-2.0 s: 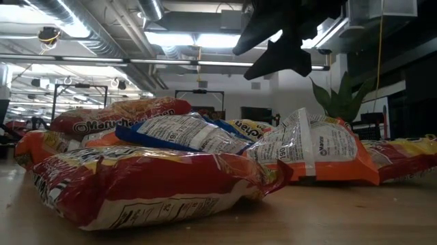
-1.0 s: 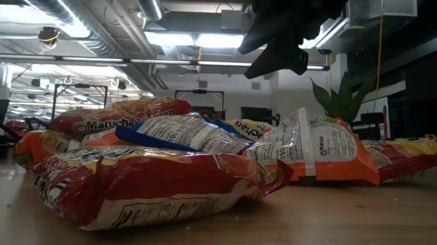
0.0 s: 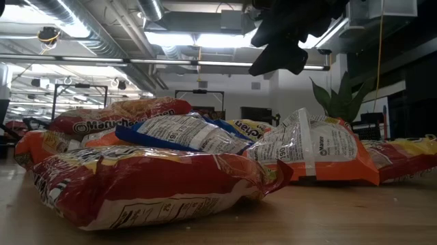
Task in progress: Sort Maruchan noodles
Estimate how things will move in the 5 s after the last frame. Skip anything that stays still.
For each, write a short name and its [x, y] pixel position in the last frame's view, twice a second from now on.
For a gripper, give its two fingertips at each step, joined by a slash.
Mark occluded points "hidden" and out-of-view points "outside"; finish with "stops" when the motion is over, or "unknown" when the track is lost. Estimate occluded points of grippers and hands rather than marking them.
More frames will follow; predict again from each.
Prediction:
robot's left gripper: outside outside outside outside outside outside outside outside [123, 63]/[136, 58] [129, 65]/[136, 57] [127, 110]/[130, 96]
robot's right gripper: [254, 46]/[253, 72] [258, 50]/[254, 74] [240, 4]/[233, 38] outside/[202, 17] outside/[202, 40] [207, 1]/[203, 42] [212, 11]/[207, 50] [219, 34]/[217, 65] [223, 52]/[227, 77] [201, 44]/[208, 80] [200, 76]/[214, 103]

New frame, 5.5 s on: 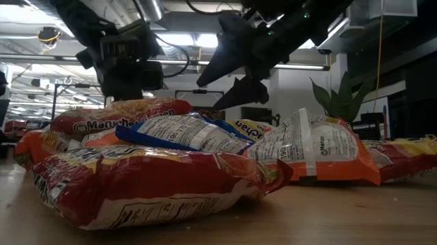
red roast beef ramen packet: [121, 118] [113, 115] [95, 116] [90, 115] [106, 110] [122, 103] [137, 96] [146, 95] [125, 115] [116, 124] [109, 131]
orange ramen packet: [72, 150] [59, 152] [42, 154] [34, 154] stops
robot's left gripper: [142, 125]/[142, 107] [144, 140]/[142, 121] [140, 135]/[135, 114] [136, 130]/[136, 129] [150, 86]/[150, 85] [161, 78]/[161, 78] [161, 72]/[161, 72] [144, 78]/[144, 78] [134, 100]/[134, 100] [125, 121]/[125, 121] [123, 124]/[127, 122]

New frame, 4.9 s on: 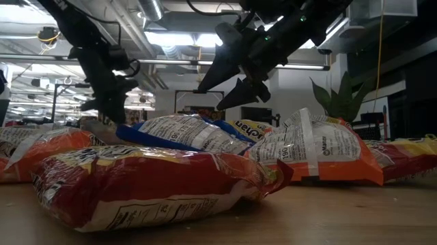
blue and yellow ramen packet: [239, 133] [239, 133] [239, 133] [239, 133] [238, 134] [234, 126] [234, 103] [238, 65] [233, 49] [232, 44] [230, 39]
robot's left gripper: [122, 124]/[125, 123] [131, 111]/[137, 106] [181, 64]/[183, 52] [200, 35]/[201, 19] [224, 37]/[228, 21] [225, 34]/[230, 18] [217, 26]/[221, 11] [211, 39]/[216, 27] [209, 44]/[216, 27] [212, 34]/[220, 14] [223, 39]/[231, 19]
robot's right gripper: [201, 91]/[218, 108] [202, 93]/[220, 109] [245, 113]/[256, 121] [268, 116]/[262, 130] [277, 131]/[264, 147] [269, 140]/[268, 141] [240, 98]/[240, 99] [244, 59]/[244, 59] [240, 45]/[240, 45] [237, 35]/[237, 35] [235, 29]/[235, 30]

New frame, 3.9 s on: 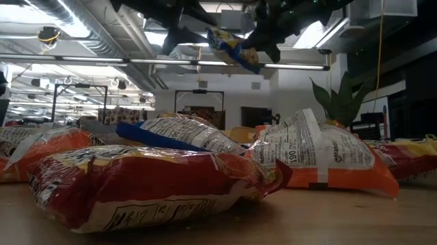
blue and yellow ramen packet: [234, 50] [232, 45] [230, 40] [229, 35] [223, 45] [222, 79] [217, 95] [211, 106] [209, 118] [202, 120] [195, 126]
robot's left gripper: [210, 42]/[216, 26] [210, 37]/[219, 18] [223, 40]/[231, 19] [224, 37]/[229, 24] [219, 43]/[225, 33] [214, 79]/[221, 70] [218, 100]/[226, 94] [207, 100]/[215, 99] [208, 111]/[215, 111] [200, 110]/[208, 109] [194, 120]/[201, 119]
robot's right gripper: [240, 47]/[240, 48] [238, 36]/[238, 36] [235, 30]/[235, 30] [235, 29]/[235, 32] [244, 16]/[246, 27] [257, 11]/[260, 22] [260, 18]/[262, 28] [262, 22]/[264, 32] [262, 24]/[265, 34] stops

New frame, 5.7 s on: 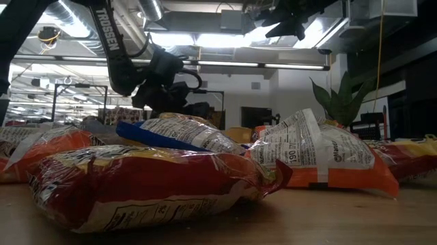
blue and yellow ramen packet: [186, 128] [186, 128] [186, 128] [186, 128] [186, 128] [187, 128] [187, 128] [201, 108] [217, 86] [226, 99] [224, 115]
blue ramen packet with white label: [182, 138] [182, 138] [182, 138] [182, 138] [182, 138] [182, 138] [182, 138] [186, 143] [192, 149] stops
robot's left gripper: [190, 125]/[200, 125] [189, 124]/[201, 124] [185, 115]/[200, 116] [193, 69]/[205, 61] [198, 98]/[210, 84] [194, 139]/[211, 123] [193, 147]/[205, 136] [206, 122]/[213, 114] [208, 86]/[211, 79] [216, 104]/[218, 98] [212, 121]/[214, 115]
robot's right gripper: [262, 26]/[266, 35] [264, 28]/[267, 37] [264, 27]/[267, 37] [277, 54]/[279, 64] [270, 79]/[272, 91] stops

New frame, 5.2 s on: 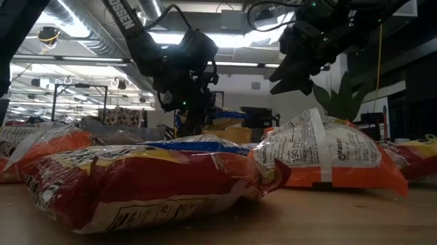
blue and yellow ramen packet: [222, 119] [218, 122] [215, 124] [212, 127] hidden hidden hidden hidden hidden hidden hidden
robot's left gripper: [210, 122]/[212, 116] [211, 124]/[214, 117] [209, 124]/[213, 114] [211, 126]/[216, 115] [225, 125]/[231, 113] [223, 140]/[230, 128] [223, 129]/[230, 118] [206, 126]/[216, 117] [202, 137]/[212, 130] [207, 107]/[217, 98] [170, 102]/[182, 94]
robot's right gripper: [270, 80]/[272, 91] [270, 80]/[271, 91] [270, 80]/[271, 91] [271, 79]/[271, 91] [271, 79]/[272, 90] [270, 79]/[271, 90] [270, 79]/[271, 90] [270, 79]/[271, 90] [270, 80]/[271, 91] [270, 77]/[271, 89] [245, 98]/[245, 108]

